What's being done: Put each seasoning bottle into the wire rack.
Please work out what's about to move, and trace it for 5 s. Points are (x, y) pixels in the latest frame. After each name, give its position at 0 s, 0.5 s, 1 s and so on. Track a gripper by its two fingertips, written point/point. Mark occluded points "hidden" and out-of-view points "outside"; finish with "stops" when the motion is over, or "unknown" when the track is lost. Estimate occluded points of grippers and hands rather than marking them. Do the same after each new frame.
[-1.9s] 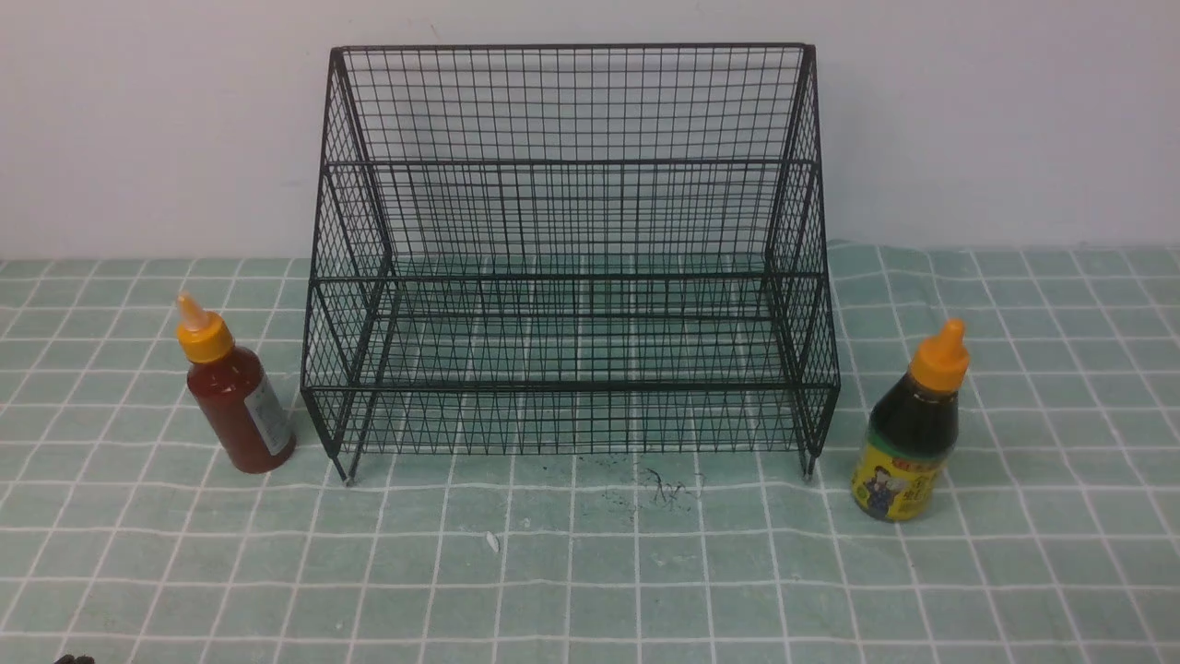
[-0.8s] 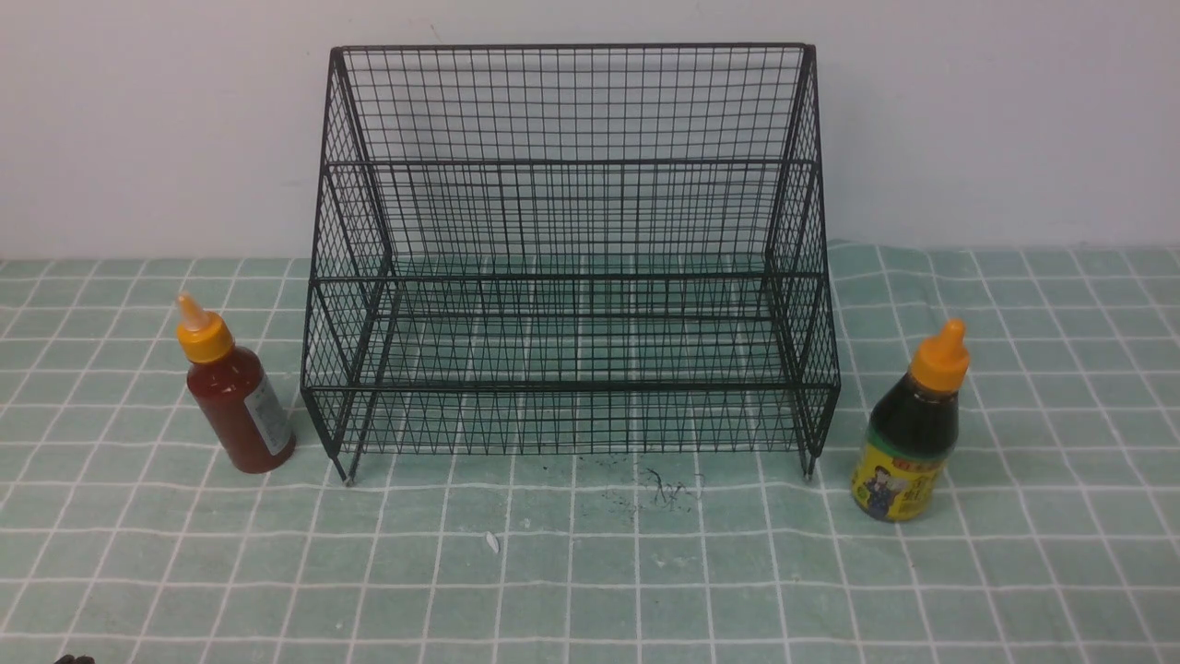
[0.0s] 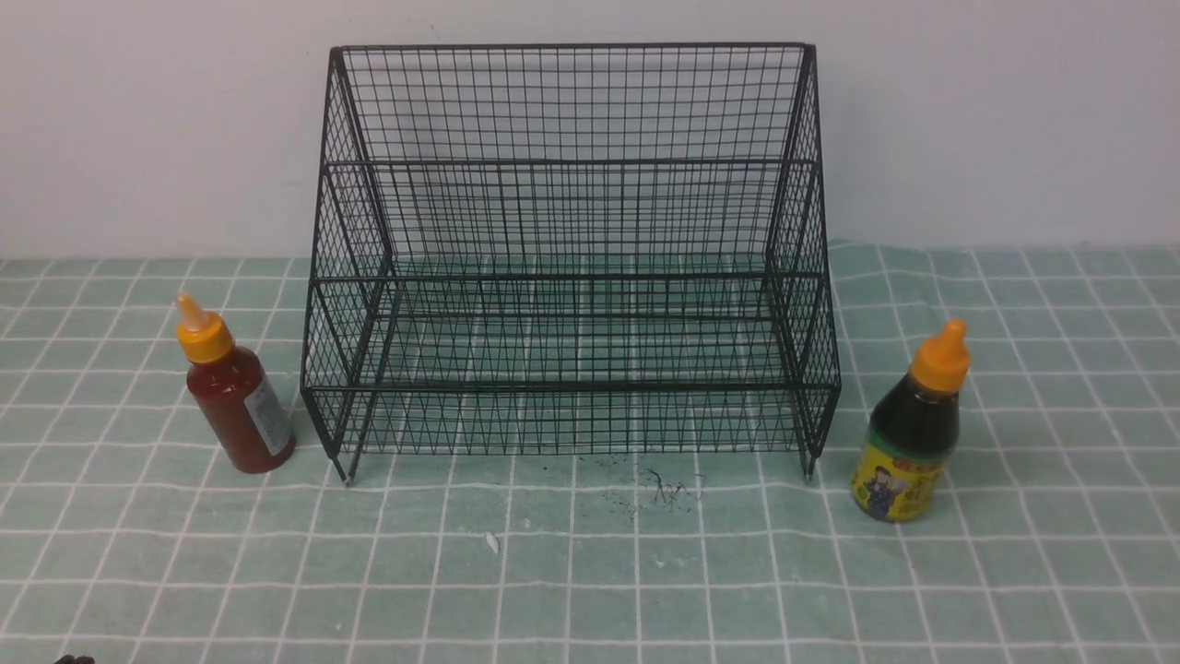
dark sauce bottle with yellow label: (911, 430) (911, 430) (912, 430) (926, 421) (872, 173) (773, 277) (765, 271) (772, 308) (761, 337) (741, 347) (741, 347)
robot's right gripper: outside outside (919, 335)/(1009, 329) (914, 369)/(963, 361) (881, 93)/(938, 85) (752, 214)/(799, 204) (747, 209)/(793, 197) (760, 241)/(805, 228) (745, 298)/(788, 287) (724, 280)/(788, 265) outside

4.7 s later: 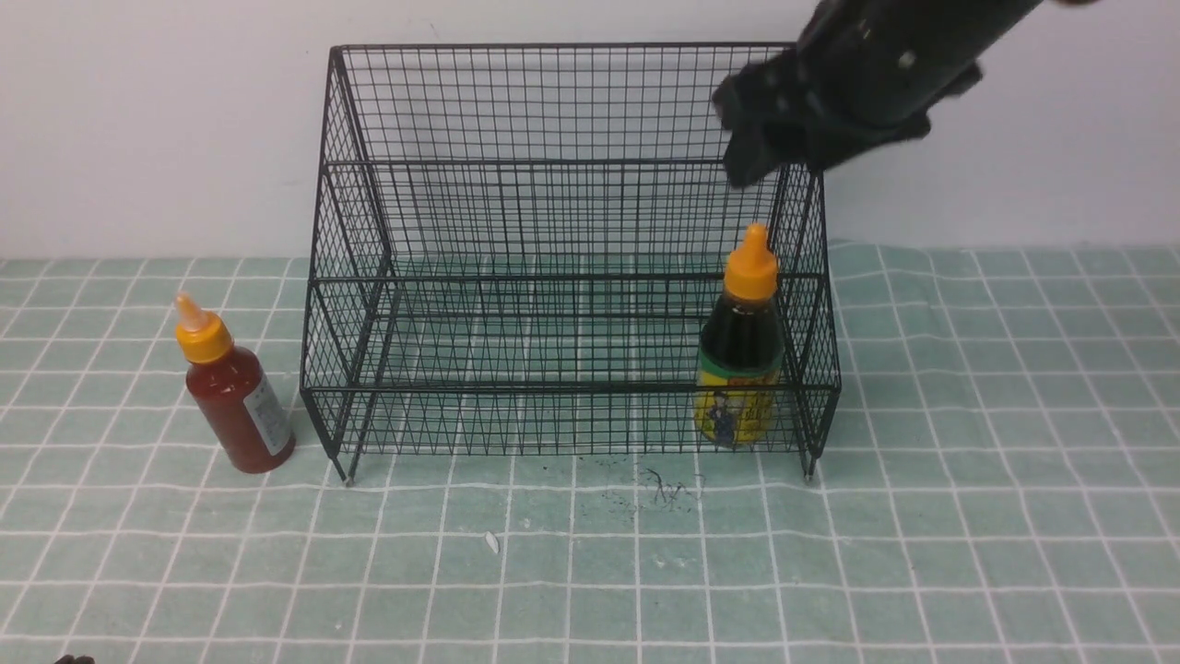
robot's left gripper: outside outside outside outside outside outside outside outside (44, 595)/(44, 595) outside (108, 462)/(108, 462)
robot's right gripper: (739, 171)/(803, 160) outside outside outside outside outside stops

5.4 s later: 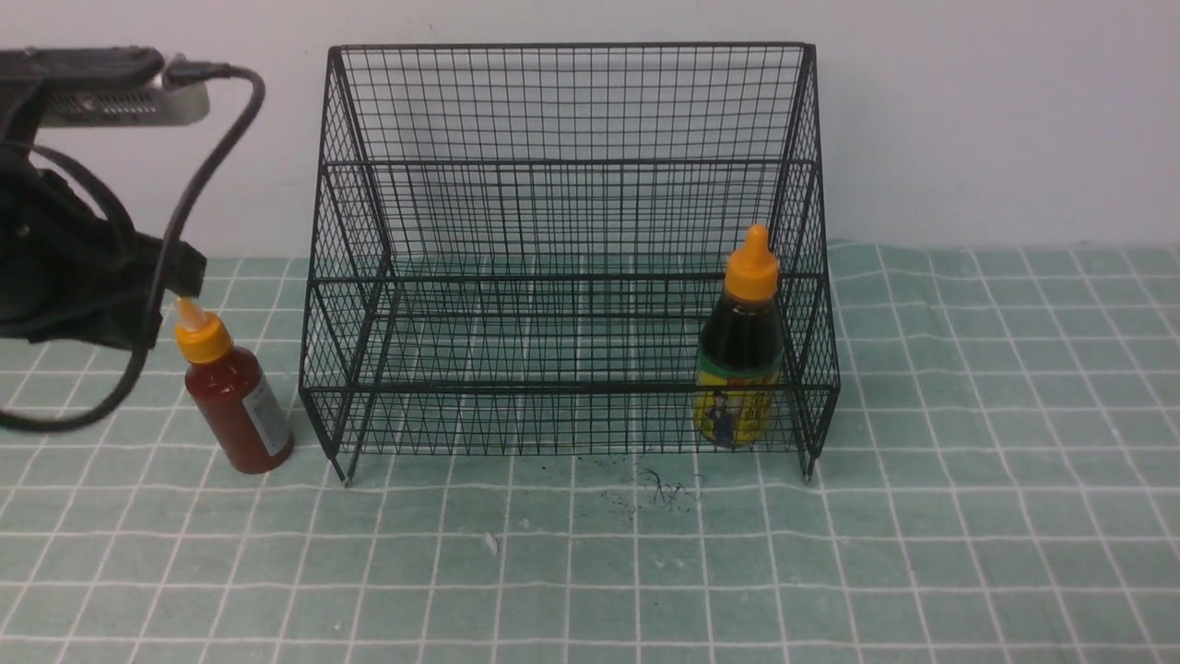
red sauce bottle with orange cap: (234, 393) (234, 393) (234, 393) (199, 409) (267, 393) (334, 377) (402, 361) stops
robot's left gripper: (145, 331)/(145, 331) (128, 235)/(189, 240) (173, 333)/(259, 337) (165, 343)/(208, 348) (119, 92)/(175, 98) (359, 203)/(401, 212) (379, 294)/(418, 304) (341, 126)/(395, 137) outside outside outside

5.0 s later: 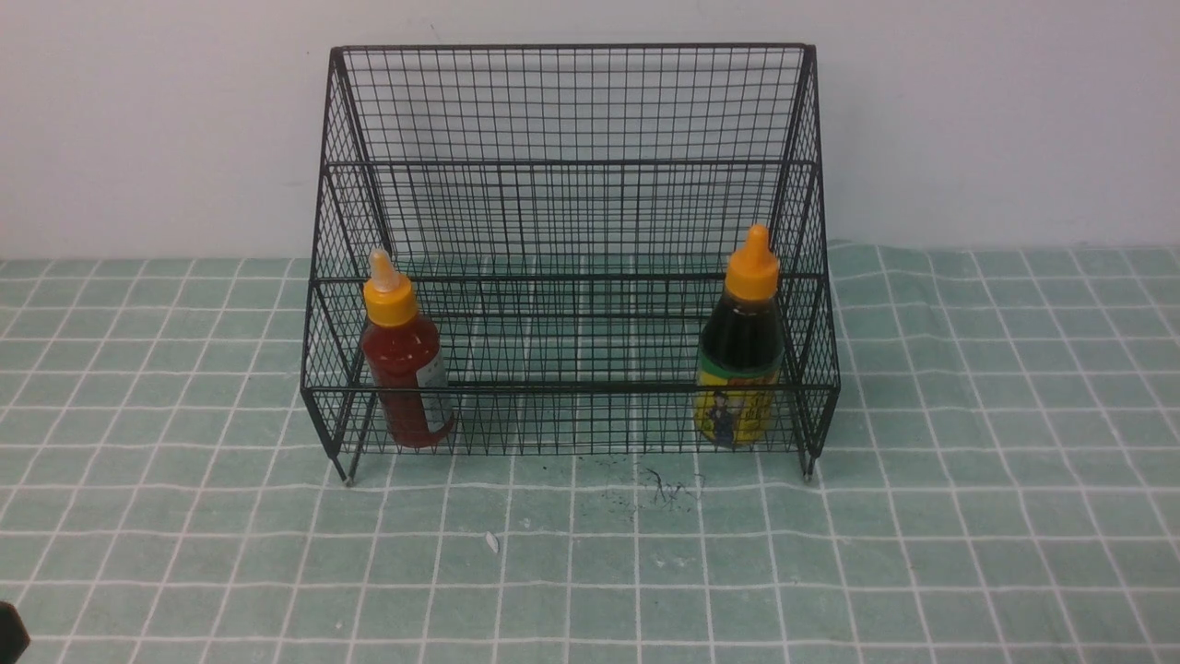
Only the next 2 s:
robot's left gripper: outside (38, 634)/(38, 634) outside stops

